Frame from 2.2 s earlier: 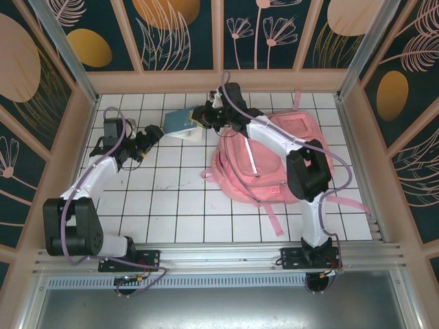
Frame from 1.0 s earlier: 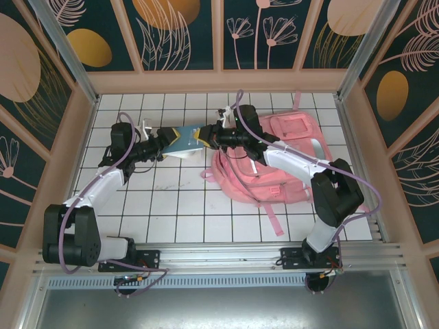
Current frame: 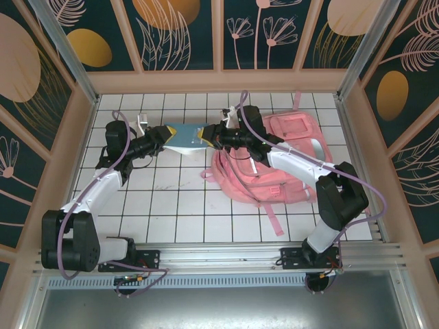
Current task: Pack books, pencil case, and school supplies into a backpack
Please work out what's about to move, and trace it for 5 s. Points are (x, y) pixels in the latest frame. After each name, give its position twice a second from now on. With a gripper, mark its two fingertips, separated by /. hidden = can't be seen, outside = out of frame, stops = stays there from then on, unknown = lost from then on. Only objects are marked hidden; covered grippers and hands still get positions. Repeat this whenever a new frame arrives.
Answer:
teal blue notebook: (186, 137) (185, 138) (182, 142) (179, 147) (178, 149) (181, 149) (197, 147) (220, 146) (242, 146) (250, 149) (249, 153)
robot's left gripper: (174, 134)/(175, 131) (173, 133)/(174, 130) (168, 135)/(170, 133) (167, 142)/(170, 141) (168, 143)/(170, 141) (169, 144)/(171, 142) (184, 138)/(186, 136) (214, 137)/(215, 135) (240, 136)/(240, 134) (258, 144)/(258, 141) (254, 149)/(260, 143)
robot's right gripper: (199, 134)/(201, 135) (204, 137)/(211, 141) (226, 133)/(236, 133) (230, 148)/(242, 147) (238, 150)/(240, 150) (258, 129)/(258, 129) (263, 132)/(264, 132) (266, 130)/(266, 130) stops

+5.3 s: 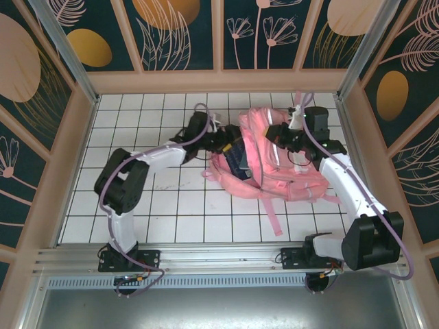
teal blue notebook: (248, 156) hidden hidden hidden hidden hidden (237, 155) (240, 156) (240, 157) hidden hidden
robot's left gripper: (233, 142)/(242, 133) (216, 122)/(227, 113) (203, 153)/(215, 145) (218, 171)/(228, 165) (219, 150)/(226, 147) (203, 148)/(213, 142) (215, 155)/(224, 149) (234, 153)/(244, 148) (227, 150)/(237, 145) (227, 162)/(237, 158) (231, 160)/(233, 160)
robot's right gripper: (265, 132)/(265, 132) (240, 152)/(243, 153) (243, 147)/(255, 148) (252, 166)/(262, 167) (242, 155)/(252, 156) (232, 151)/(240, 150) (243, 137)/(244, 137) (251, 130)/(251, 130) (244, 133)/(245, 133) (238, 137)/(238, 137) (240, 136)/(240, 136)

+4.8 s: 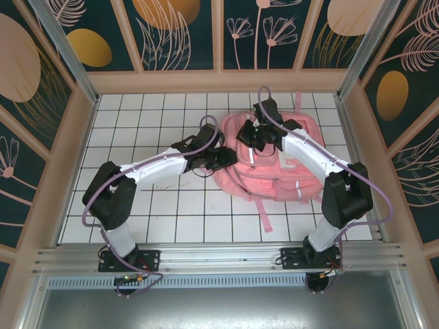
pink backpack: (268, 157) (267, 156) (265, 155) (265, 155) (265, 155) (265, 155) (265, 154) (265, 154) (264, 153) (262, 152) (259, 153)
robot's left gripper: (229, 162)/(236, 160) (230, 156)/(231, 156) (231, 152)/(231, 152) (231, 153)/(232, 152) (231, 153)/(232, 153) (226, 156)/(226, 156) (224, 157)/(224, 157) (223, 157)/(223, 157) (210, 165)/(219, 162) (204, 173)/(216, 172) (213, 183)/(228, 184)
robot's right gripper: (238, 137)/(238, 137) (244, 131)/(244, 132) (247, 129)/(247, 129) (246, 129)/(246, 129) (246, 128)/(247, 128) (248, 128)/(248, 128) (254, 125)/(254, 126) (256, 124)/(256, 124) (255, 120)/(256, 120) (234, 120)/(235, 121) (235, 117)/(244, 124)

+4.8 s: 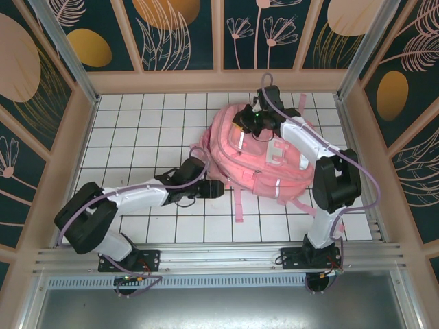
robot's left gripper: (209, 188)/(222, 188) (221, 181)/(237, 185) (221, 186)/(236, 192) (224, 181)/(230, 184) (223, 183)/(232, 188) (222, 187)/(226, 189) (223, 186)/(223, 186) (226, 186)/(226, 186) (231, 186)/(231, 186) (238, 189)/(238, 190) (239, 188)/(240, 188)
robot's right gripper: (234, 121)/(236, 122) (249, 108)/(261, 114) (266, 116)/(278, 122) (271, 120)/(281, 126) (270, 122)/(280, 128) (269, 124)/(278, 129) (270, 128)/(277, 132) (265, 154)/(274, 161) (262, 172)/(267, 187) (252, 179)/(255, 191) (251, 178)/(254, 192)

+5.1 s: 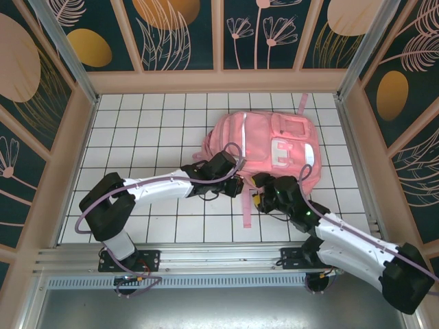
pink backpack: (263, 154) (264, 153) (265, 152) (267, 151) (269, 151) (269, 151) (268, 150) (267, 149) (259, 144) (244, 138) (237, 136)
robot's left gripper: (241, 186)/(241, 186) (243, 188)/(244, 188) (242, 189)/(242, 189) (239, 190)/(240, 190) (236, 189)/(237, 189) (233, 187)/(233, 187) stops
robot's right gripper: (251, 179)/(254, 194) (254, 183)/(256, 194) (257, 182)/(257, 182) (262, 183)/(262, 183) (265, 184)/(265, 184) (270, 184)/(270, 185) (270, 182)/(277, 188) (314, 183)/(315, 184) (313, 172)/(313, 172) (281, 131)/(282, 132) (252, 172)/(256, 177)

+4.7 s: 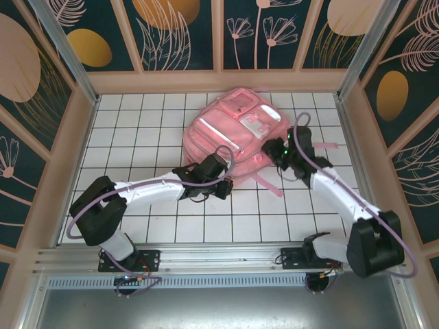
robot's right gripper: (264, 146)/(268, 150) (251, 171)/(254, 176) (247, 168)/(249, 173) (249, 170)/(250, 172) (248, 165)/(254, 180) (244, 165)/(248, 173) (250, 169)/(250, 170) (254, 171)/(254, 171) stops

